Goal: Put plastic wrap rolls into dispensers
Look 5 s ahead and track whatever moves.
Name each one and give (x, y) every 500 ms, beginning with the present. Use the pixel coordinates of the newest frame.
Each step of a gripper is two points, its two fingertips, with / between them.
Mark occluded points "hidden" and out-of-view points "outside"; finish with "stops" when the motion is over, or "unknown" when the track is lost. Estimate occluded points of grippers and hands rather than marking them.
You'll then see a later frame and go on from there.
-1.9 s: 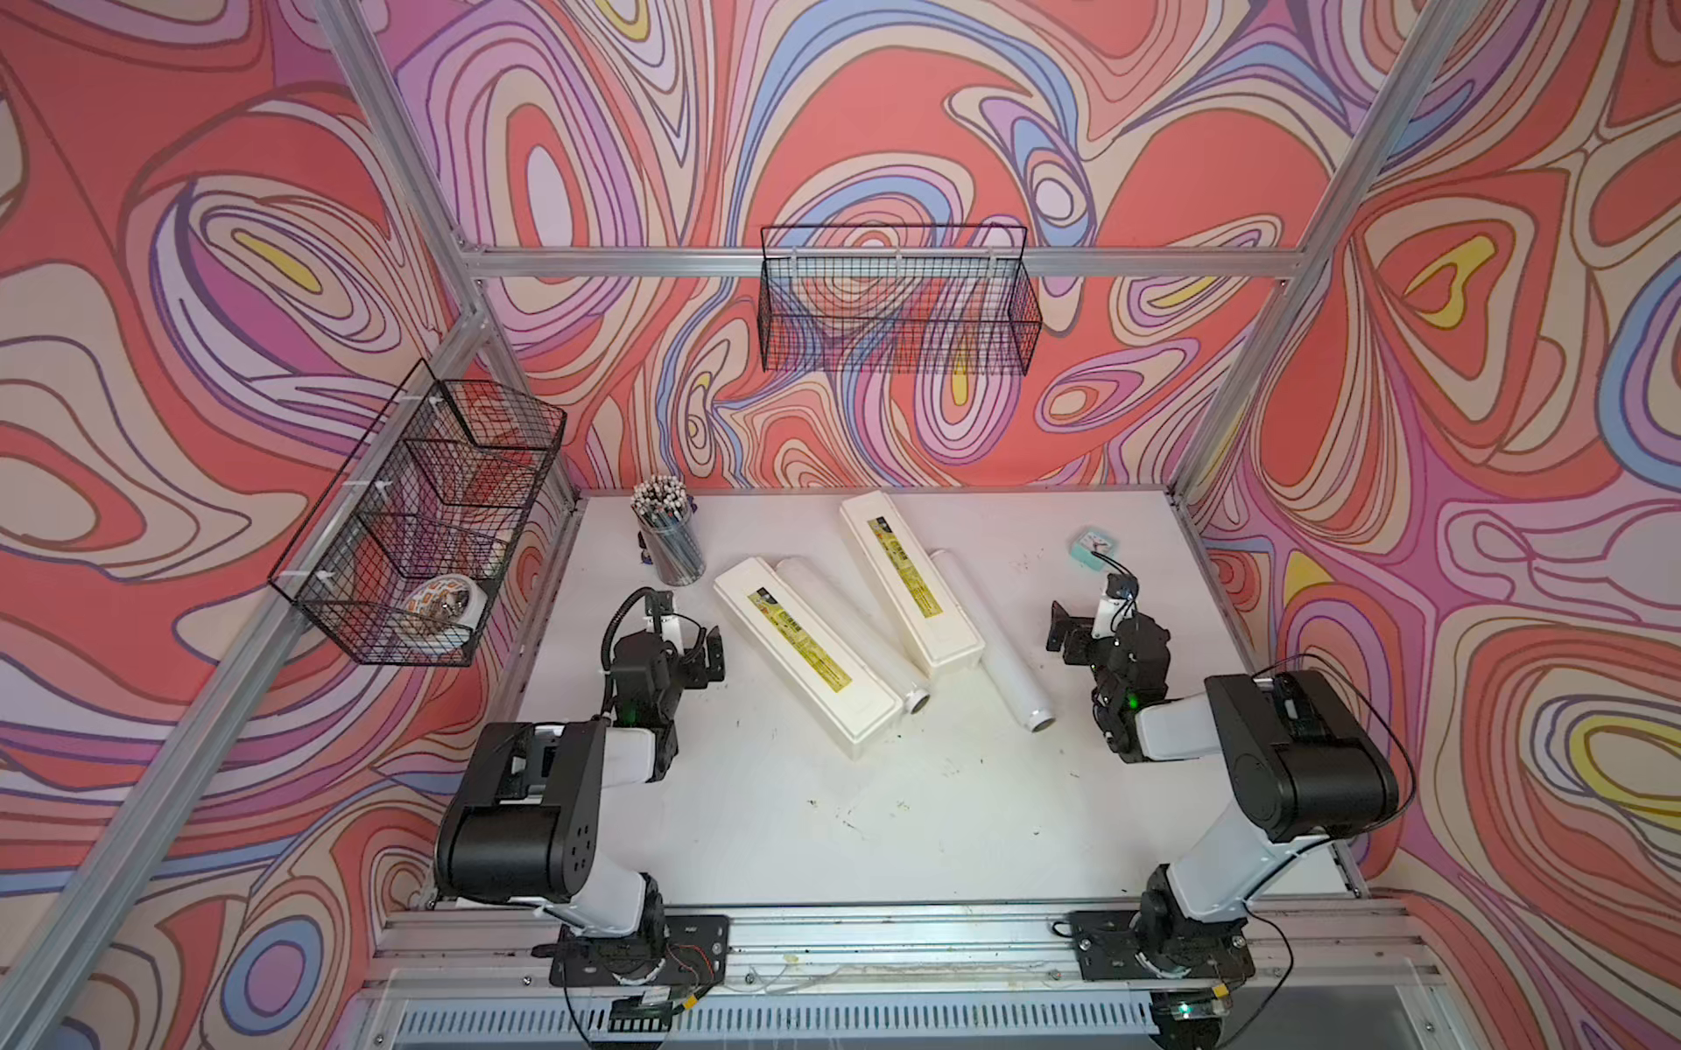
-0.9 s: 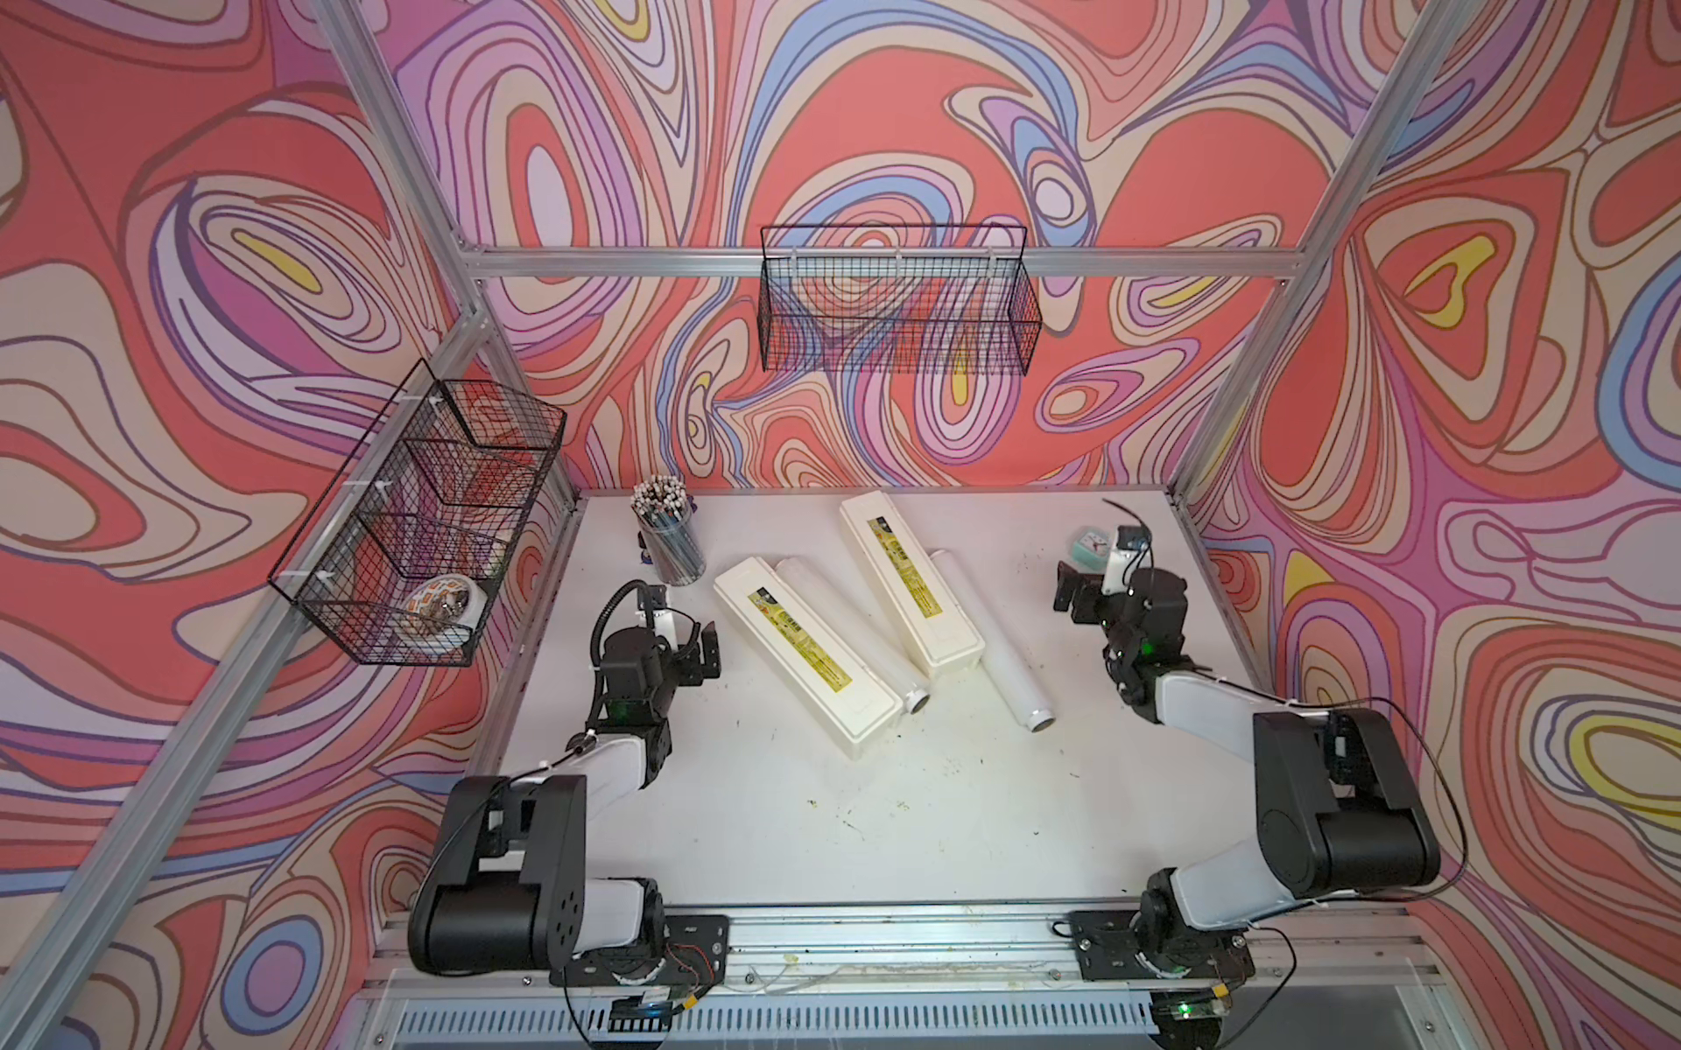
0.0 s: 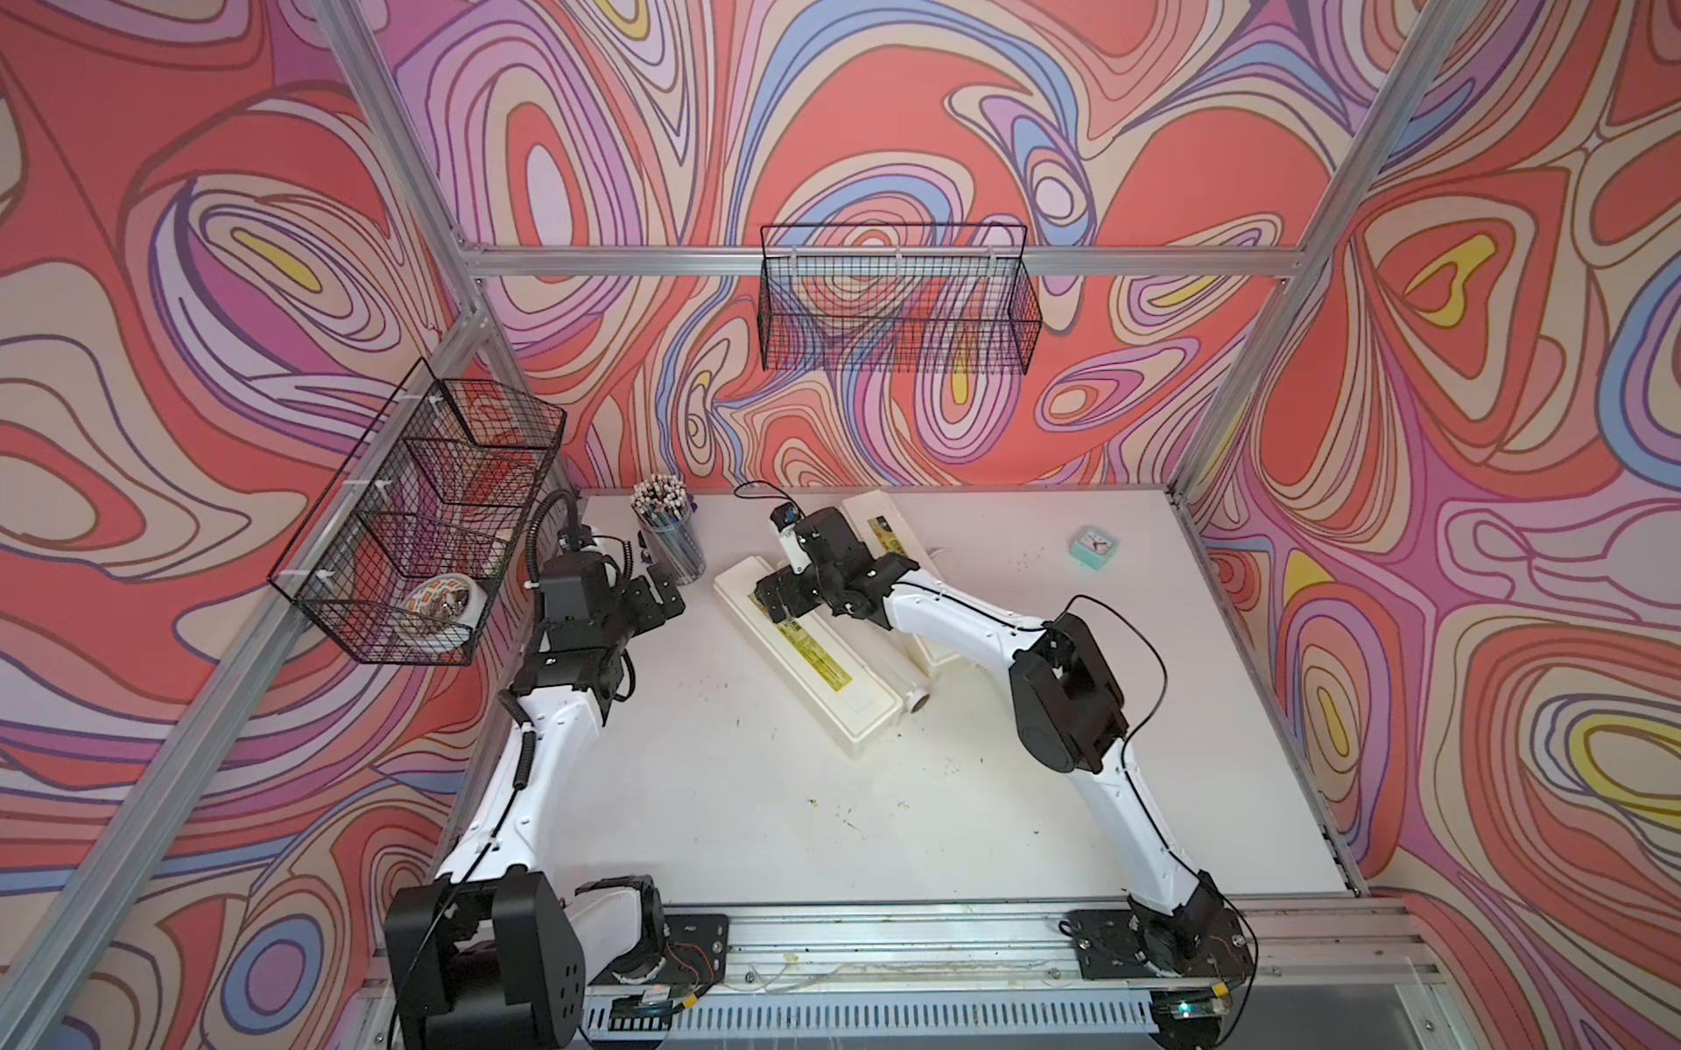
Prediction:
cream dispenser lid with yellow label: (806, 648) (805, 652) (800, 655) (794, 661) (780, 656) (833, 570) (914, 562) stops
cream dispenser base tray: (809, 659) (807, 660) (802, 663) (796, 669) (780, 667) (822, 585) (904, 572) stops
robot's left gripper: (606, 601)/(669, 574) (606, 609)/(667, 583) (607, 610)/(668, 584) (606, 600)/(668, 575) (600, 563)/(665, 545) (648, 509)/(702, 510) (749, 527)/(777, 547) (810, 526)/(832, 561) (830, 513)/(849, 555) (839, 512)/(856, 554) (852, 510)/(865, 548)
robot's right gripper: (757, 592)/(806, 566) (741, 605)/(790, 580) (732, 621)/(782, 594) (724, 624)/(770, 593) (707, 629)/(749, 593) (765, 530)/(811, 497) (849, 531)/(886, 495) (871, 539)/(892, 497) (875, 546)/(888, 504) stops

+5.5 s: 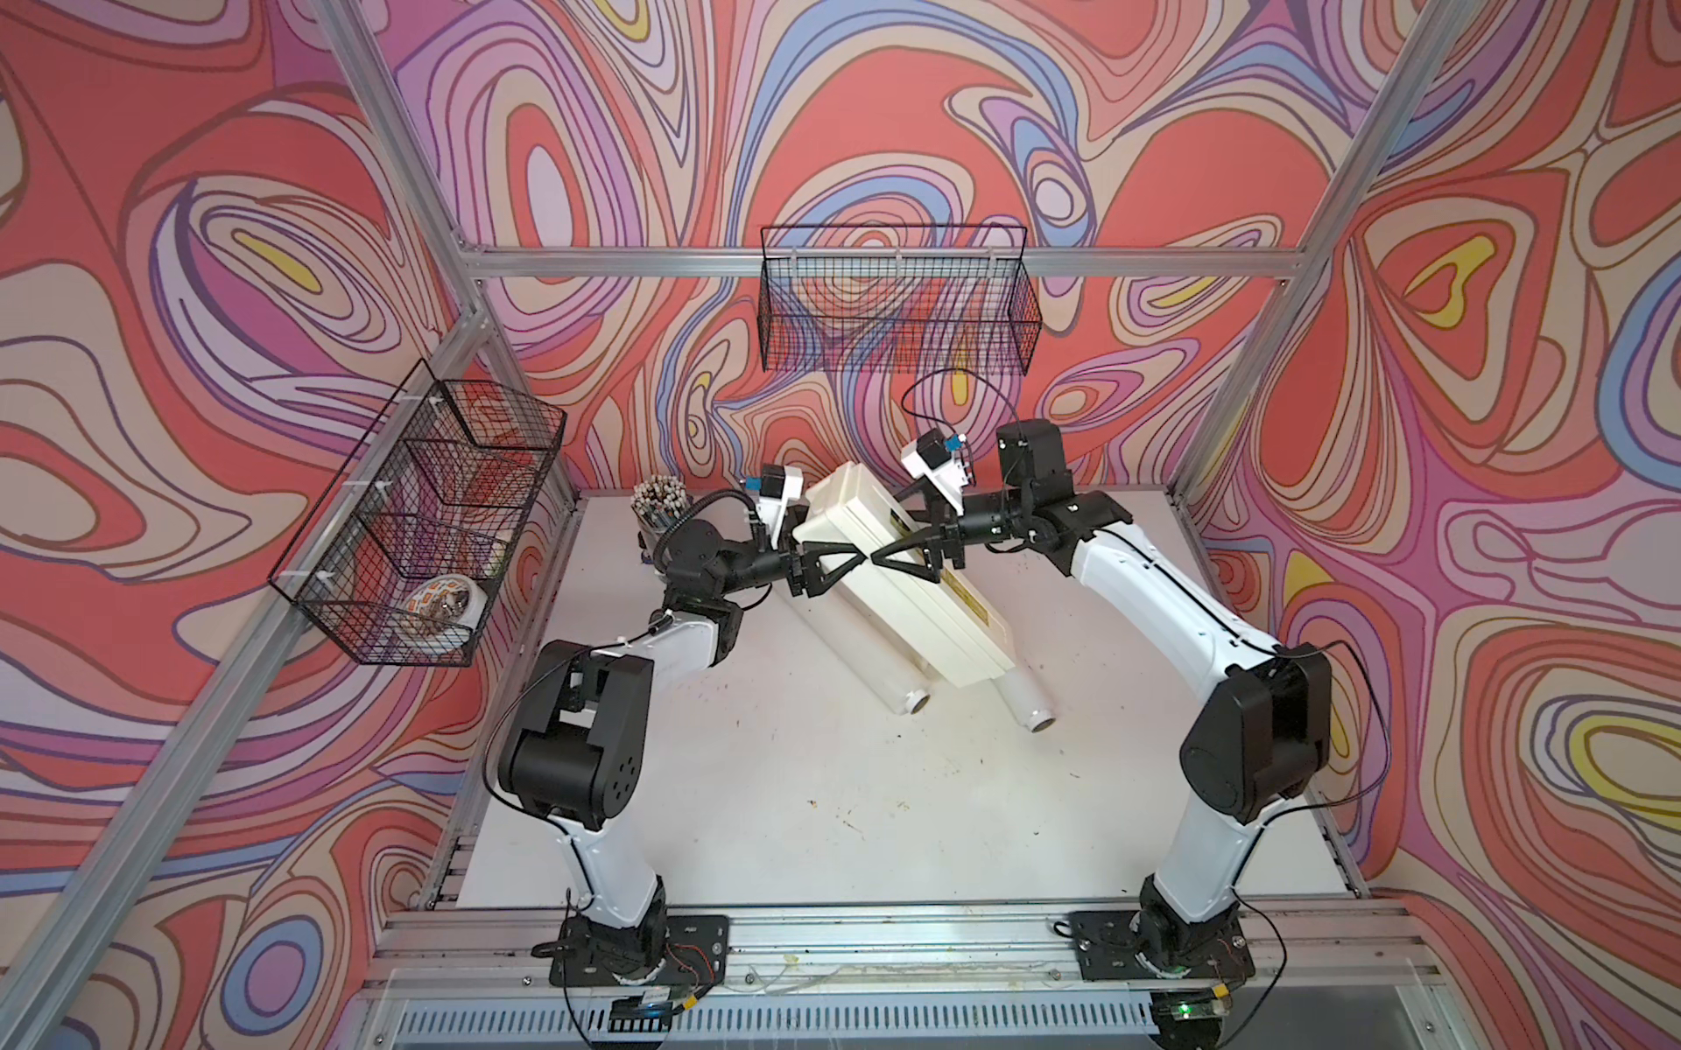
cream dispenser lid with yellow label: (919, 570) (919, 572) (925, 577) (940, 576) (956, 568) (1010, 566) (1056, 601) (1079, 641) (1076, 651) stops
cream dispenser base tray: (901, 580) (898, 583) (898, 585) (900, 589) (899, 589) (897, 602) (898, 633) (900, 661) stops
robot's left gripper: (859, 522)/(868, 551) (862, 526)/(872, 557) (864, 528)/(872, 561) (871, 532)/(879, 565) (866, 534)/(874, 568) (860, 548)/(871, 579) (871, 580)/(880, 610) (856, 609)/(869, 641) (846, 625)/(863, 658) stops
robot's right gripper: (872, 557)/(878, 513) (860, 560)/(868, 517) (857, 562)/(865, 520) (873, 559)/(877, 522) (900, 527)/(920, 489) (935, 519)/(973, 488) (1010, 551)/(1060, 536) (1015, 597)/(1064, 584) (1009, 596)/(1059, 580) (914, 620)/(930, 588) (888, 644)/(893, 627)

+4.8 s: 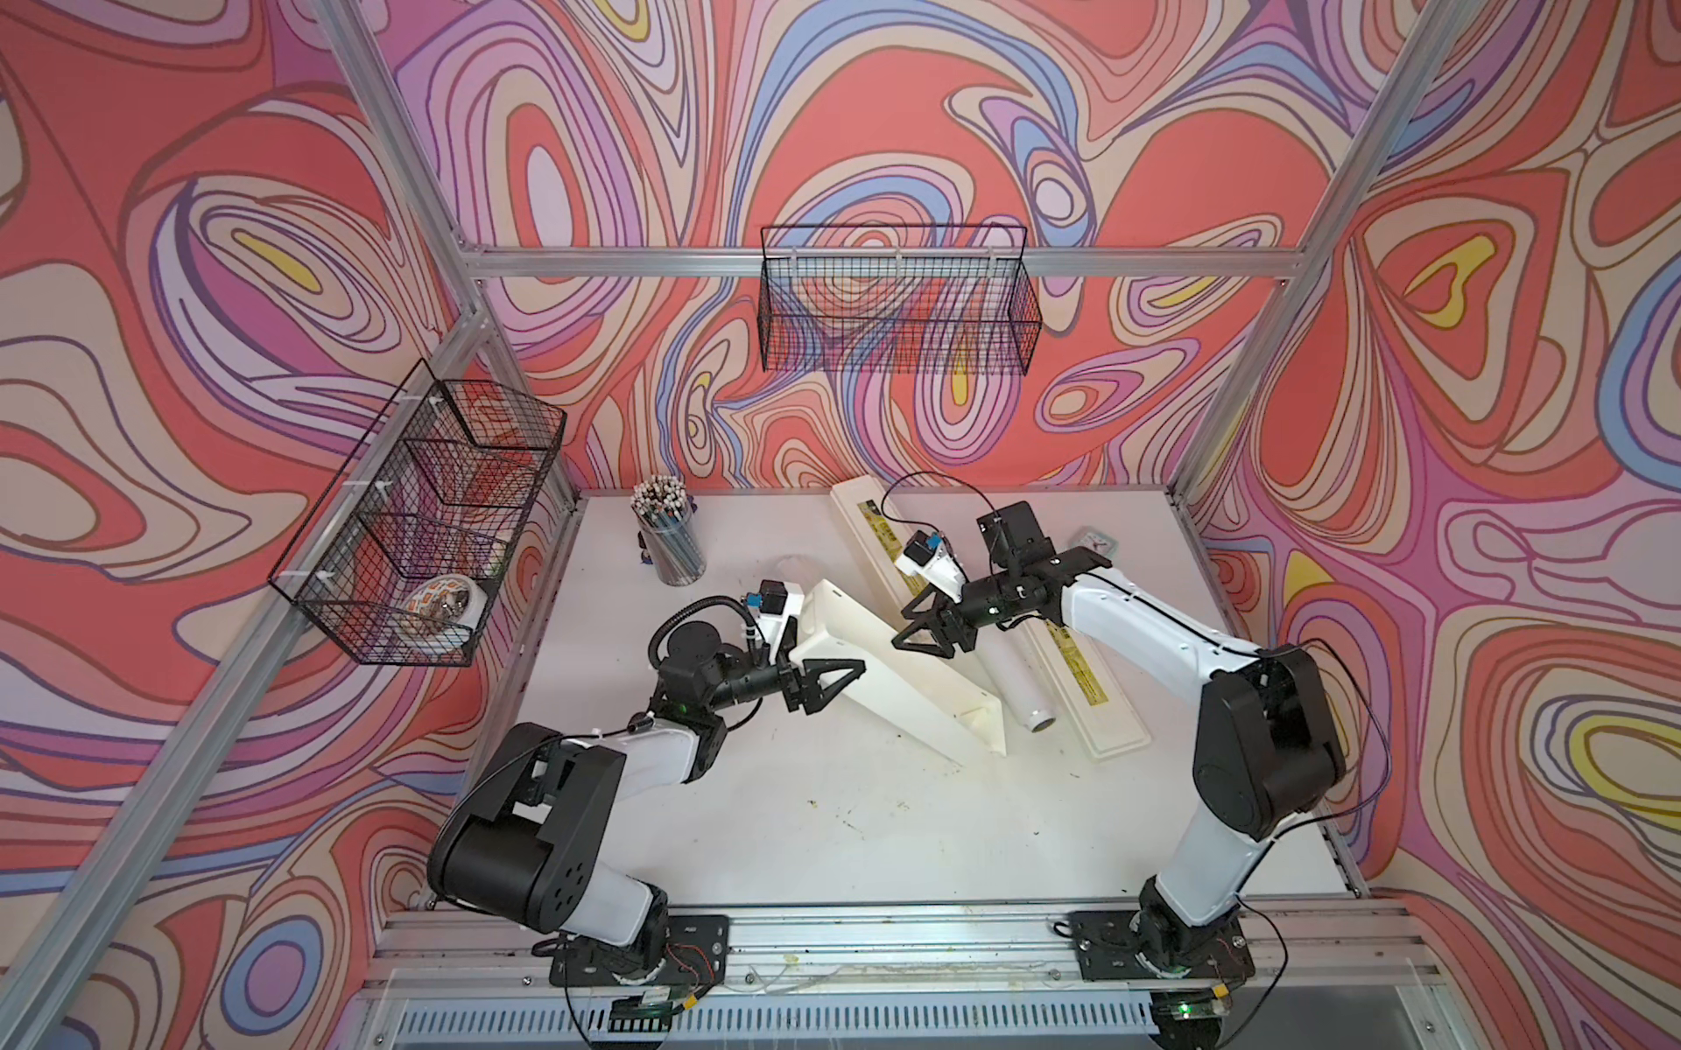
cream dispenser base tray: (898, 672) (894, 674) (893, 685) (887, 707) (873, 744) (869, 778) stops
robot's left gripper: (844, 631)/(863, 666) (838, 632)/(861, 668) (796, 629)/(839, 670) (727, 595)/(784, 607) (711, 634)/(762, 623) (717, 625)/(764, 611) (706, 625)/(755, 608) (695, 618)/(745, 601) (677, 618)/(730, 599) stops
robot's right gripper: (895, 643)/(904, 616) (883, 646)/(883, 643) (881, 652)/(882, 651) (889, 669)/(890, 667) (866, 708)/(866, 706) (851, 761)/(851, 759) (851, 755)/(857, 729) (822, 713)/(834, 678) (816, 648)/(848, 618) stops

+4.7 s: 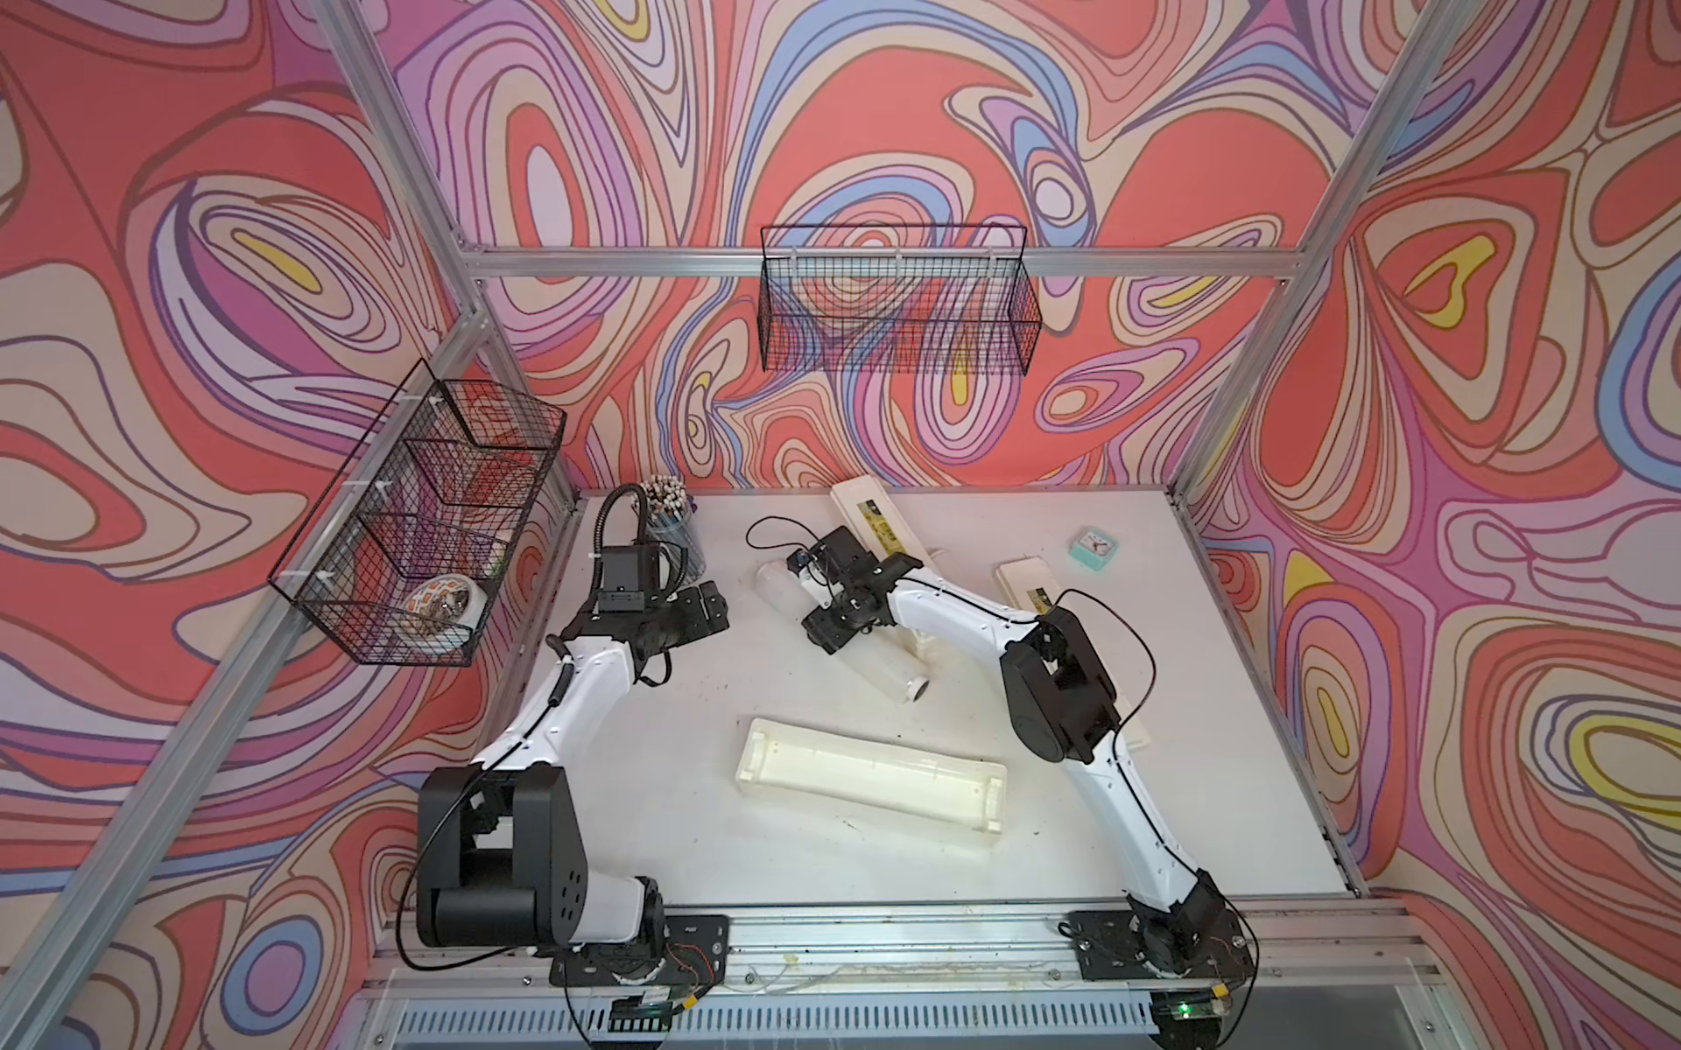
plastic wrap roll: (843, 630) (856, 625) (882, 642) (880, 745) (875, 769) (877, 782) (876, 778) (872, 759) stops
robot's left gripper: (670, 624)/(724, 605) (669, 622)/(723, 602) (662, 618)/(717, 598) (663, 619)/(717, 599) (663, 619)/(717, 600) (664, 619)/(718, 600) (668, 623)/(722, 603) (675, 625)/(728, 606) (689, 673)/(735, 649) (704, 717)/(744, 691) (712, 759)/(749, 732)
robot's right gripper: (813, 637)/(840, 610) (825, 629)/(849, 597) (849, 666)/(869, 625) (850, 764)/(865, 721) (847, 790)/(859, 745) (854, 811)/(862, 764) (858, 811)/(867, 764) (809, 756)/(829, 697) (879, 632)/(925, 592) (1024, 621)/(1081, 610) (1029, 632)/(1084, 625)

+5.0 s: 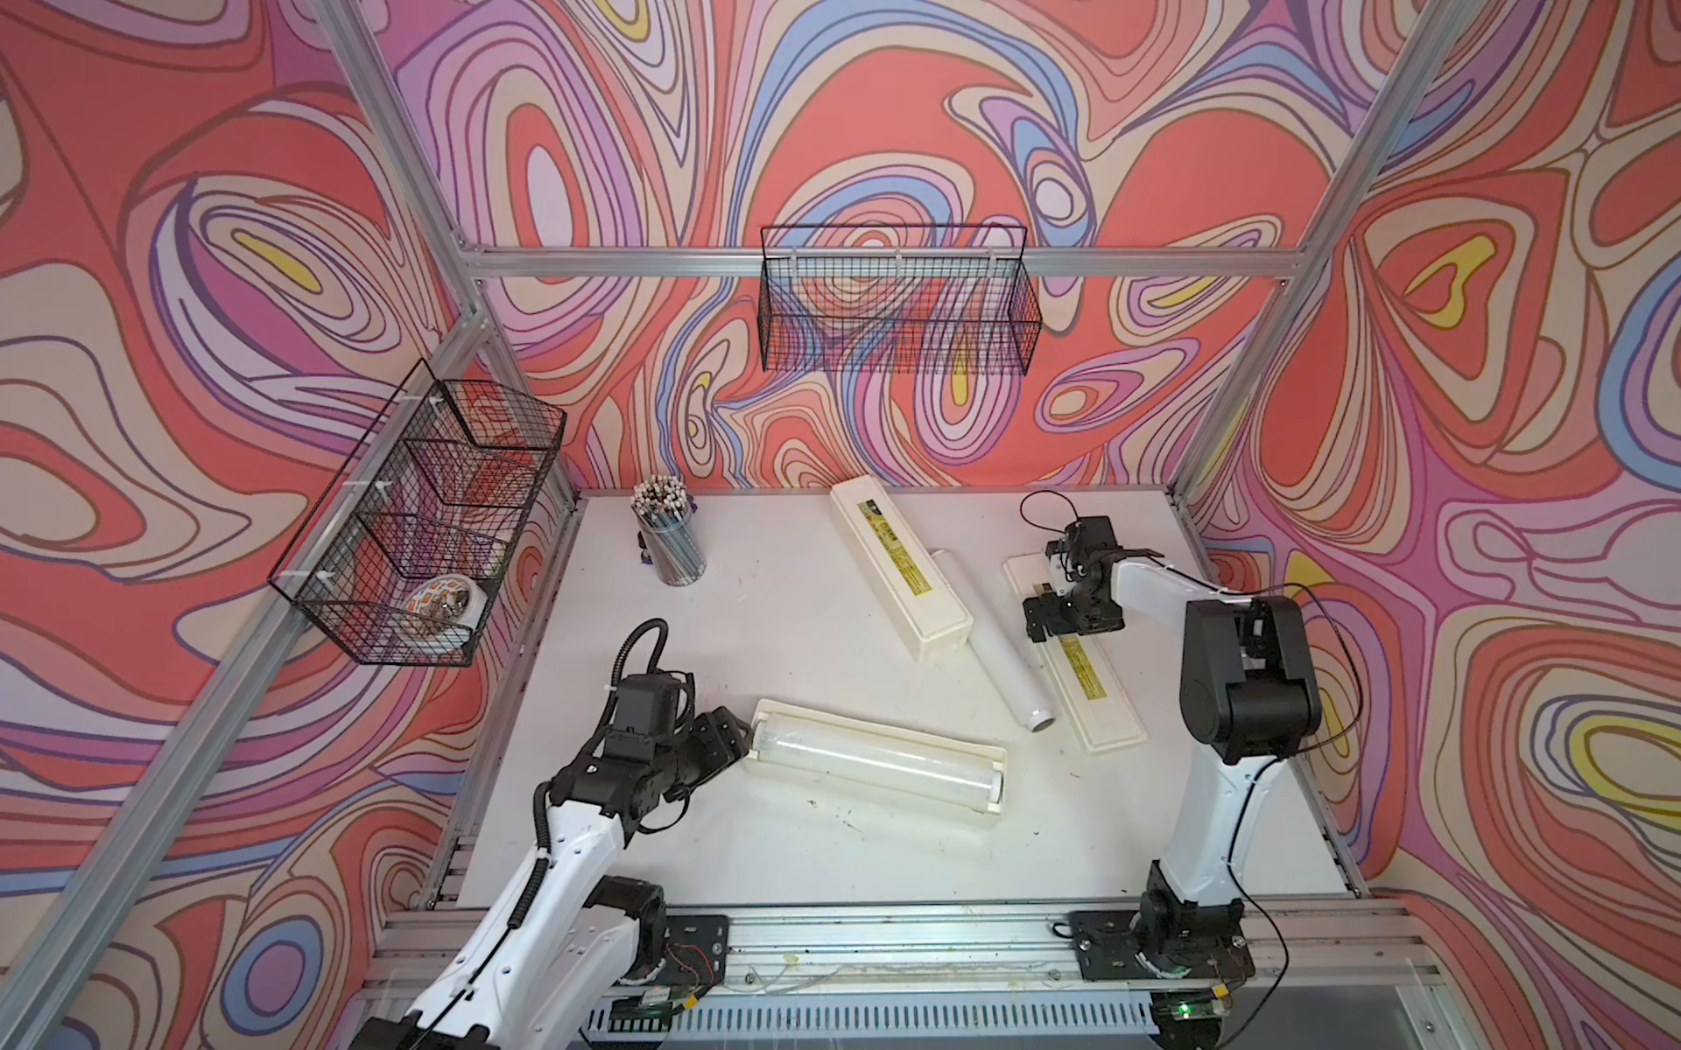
cream dispenser lid with yellow label: (1074, 654) (1066, 648) (1072, 640) (1004, 639) (935, 684) (904, 717) (901, 721) (896, 726) (885, 736) (883, 742) (893, 732)
robot's left gripper: (712, 759)/(749, 732) (738, 773)/(774, 748) (774, 681)/(810, 660) (777, 642)/(817, 626) (704, 613)/(747, 591) (704, 622)/(748, 600) (704, 637)/(748, 615) (704, 640)/(748, 619) (703, 651)/(747, 629) (706, 663)/(749, 641) (704, 690)/(747, 664)
robot's right gripper: (1029, 632)/(1084, 625) (1025, 629)/(1074, 622) (1030, 619)/(1080, 613) (971, 589)/(1022, 570) (879, 695)/(915, 653) (855, 727)/(883, 680) (858, 735)/(885, 687) (851, 738)/(877, 689) (840, 748)/(866, 699) (837, 755)/(868, 702) (846, 740)/(883, 688)

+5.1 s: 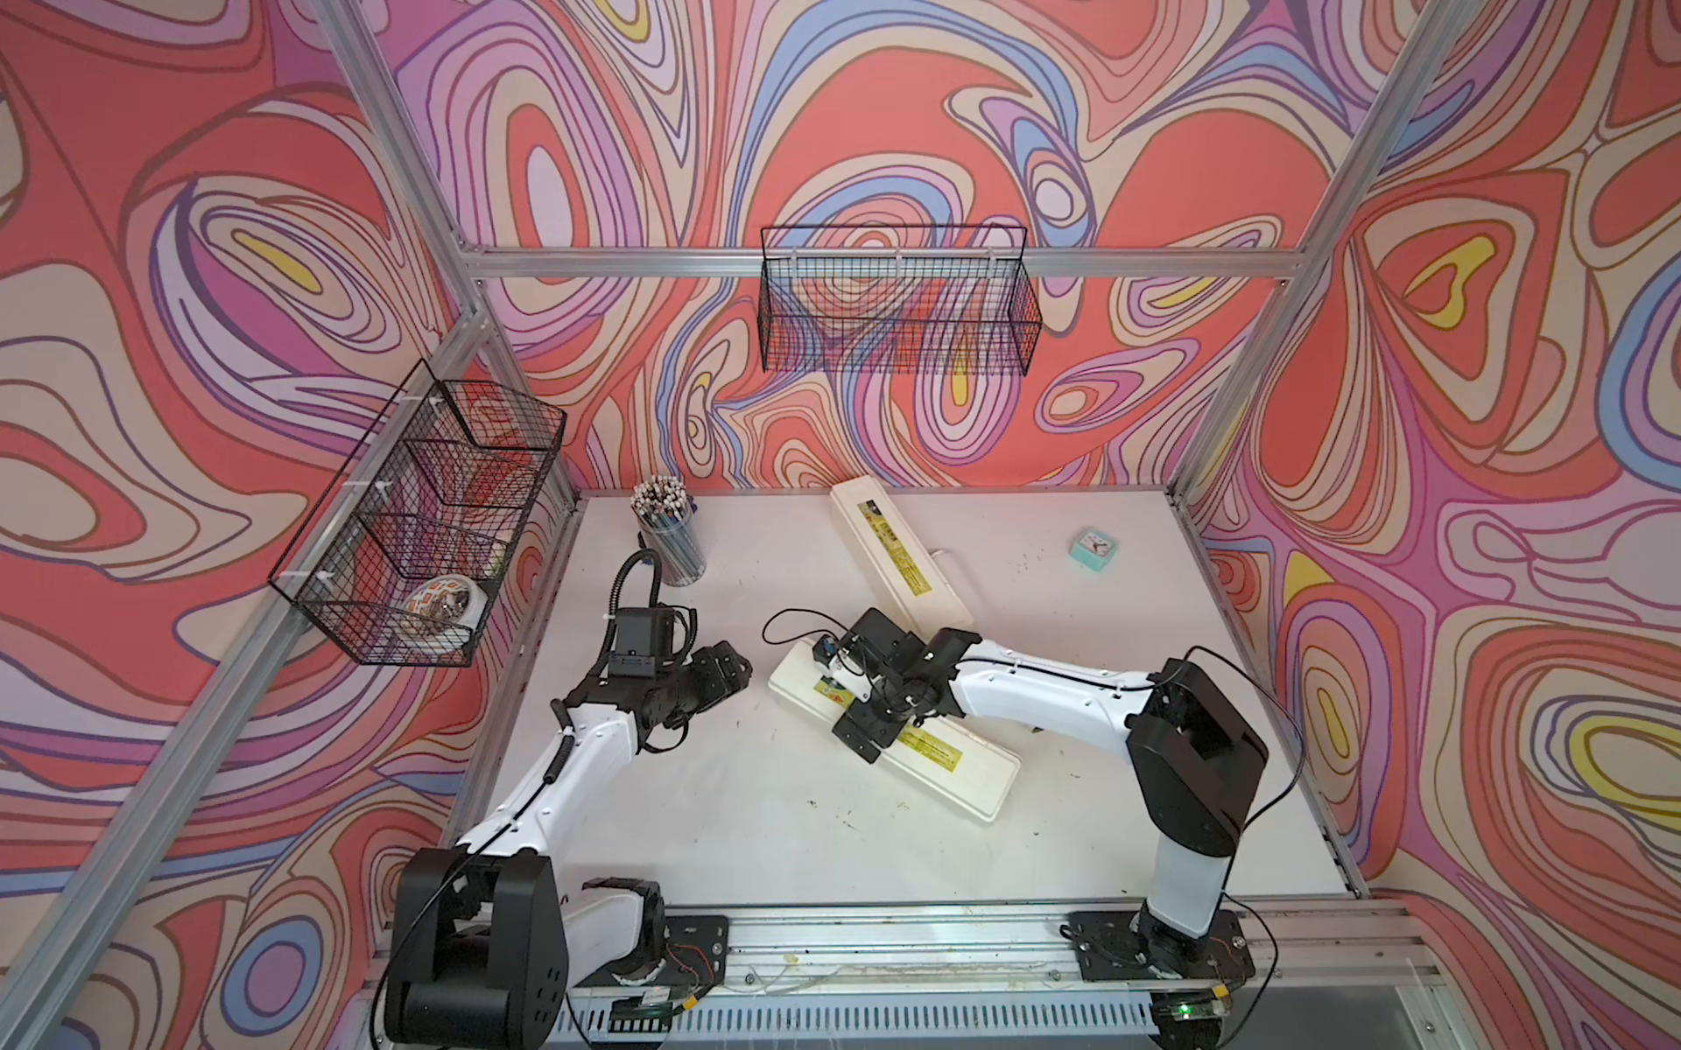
cream dispenser lid with yellow label: (896, 730) (899, 724) (902, 719) (904, 716) (905, 715) (906, 714) stops
robot's left gripper: (707, 694)/(749, 667) (728, 706)/(770, 681) (765, 720)/(808, 698) (775, 714)/(818, 693) (771, 703)/(815, 684) (769, 704)/(814, 685) (765, 683)/(812, 668) stops
robot's right gripper: (847, 739)/(884, 688) (839, 706)/(890, 670) (843, 703)/(896, 668) (856, 713)/(899, 669) (854, 715)/(898, 671) (854, 712)/(899, 671) (859, 707)/(900, 668) (877, 712)/(917, 672) (873, 712)/(912, 673) (865, 703)/(903, 663) (862, 704)/(899, 666)

